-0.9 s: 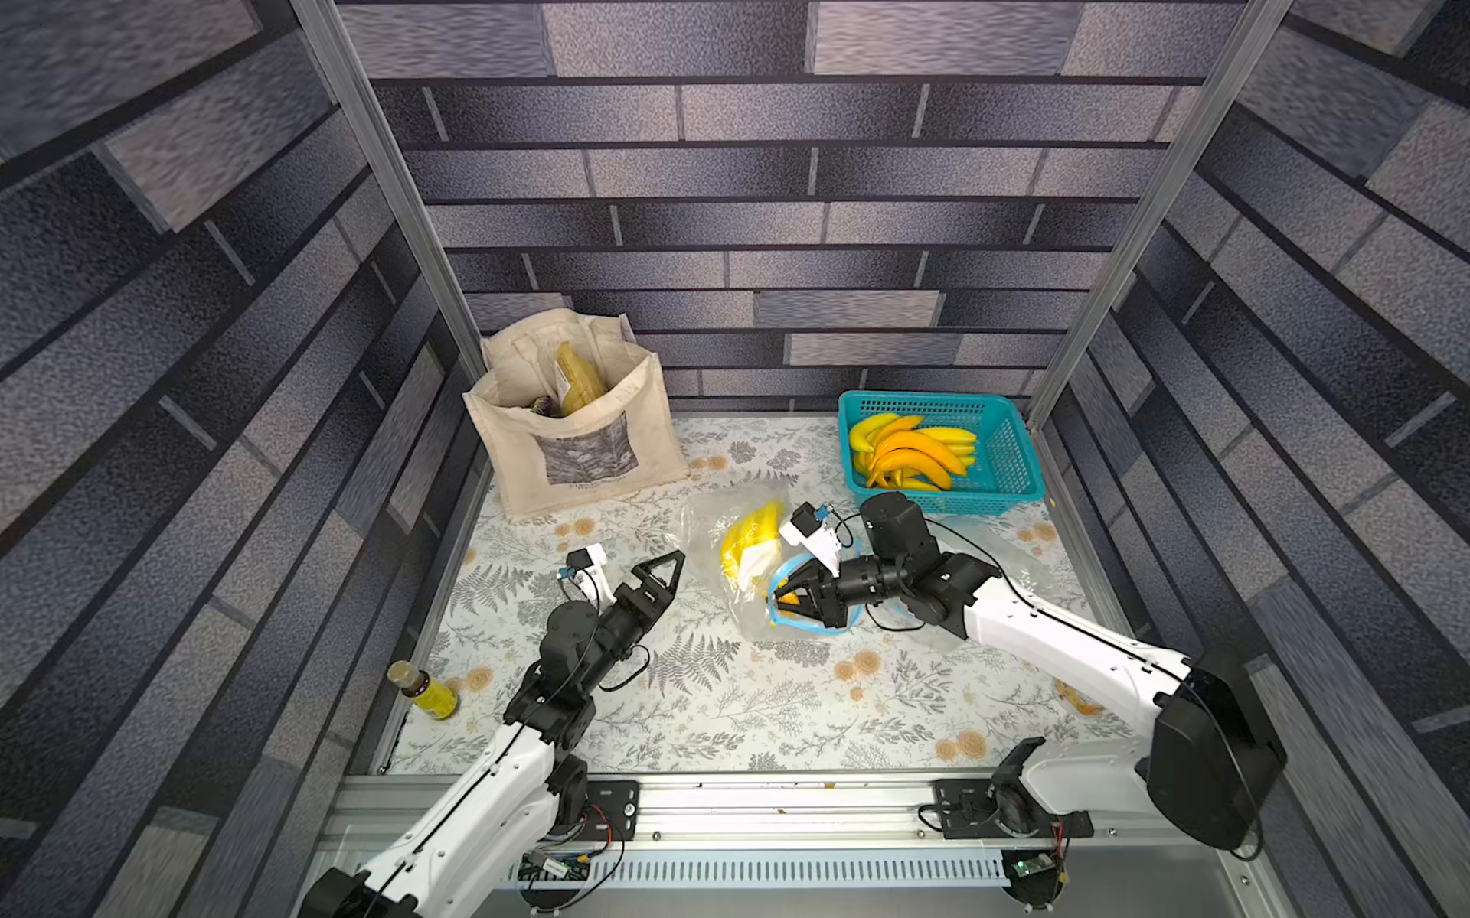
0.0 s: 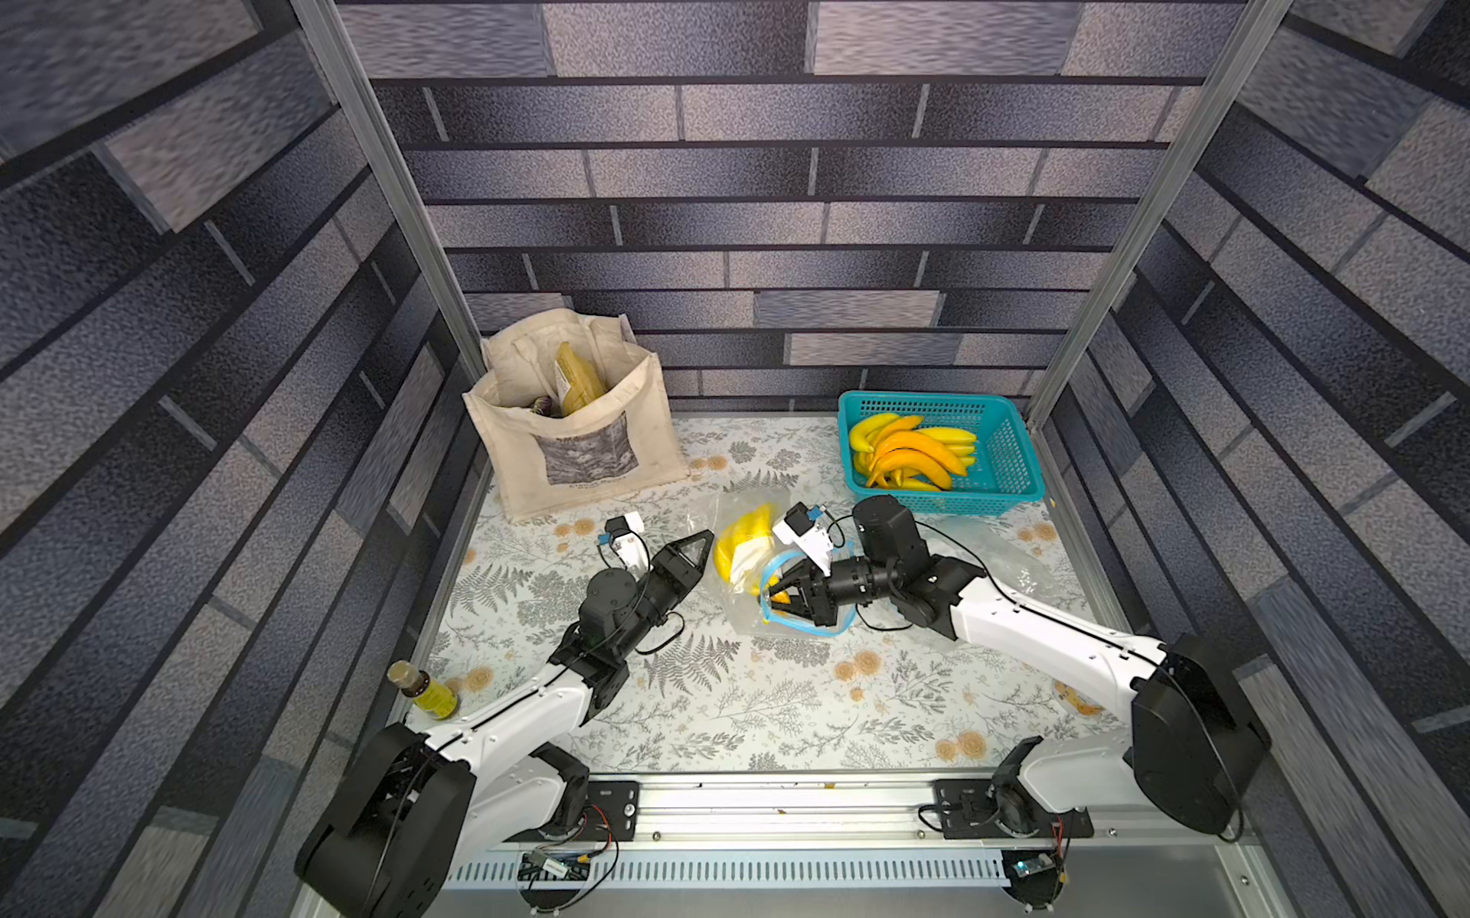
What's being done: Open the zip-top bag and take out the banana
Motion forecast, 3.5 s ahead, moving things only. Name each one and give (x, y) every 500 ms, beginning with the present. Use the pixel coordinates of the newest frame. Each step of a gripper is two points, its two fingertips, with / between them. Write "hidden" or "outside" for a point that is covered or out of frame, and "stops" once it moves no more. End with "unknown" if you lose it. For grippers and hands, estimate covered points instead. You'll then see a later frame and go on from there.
yellow banana bunch: (749, 551) (755, 582) (783, 579) (865, 514) (945, 430) (950, 433) stops
clear zip-top bag with blue seal: (769, 558) (738, 549) (731, 540) (749, 553) (769, 562) stops
robot's left gripper: (703, 541)/(709, 533) (684, 535)/(684, 534) (651, 509)/(651, 508) (666, 524)/(668, 523) (655, 534)/(706, 520) (604, 544)/(663, 533) (537, 559)/(596, 542) (538, 554)/(592, 541)
robot's right gripper: (758, 602)/(759, 598) (759, 615)/(760, 612) (794, 645)/(794, 641) (863, 538)/(866, 535) (917, 450)/(922, 450) (900, 443)/(935, 444) (938, 517)/(994, 519) (938, 540)/(993, 546)

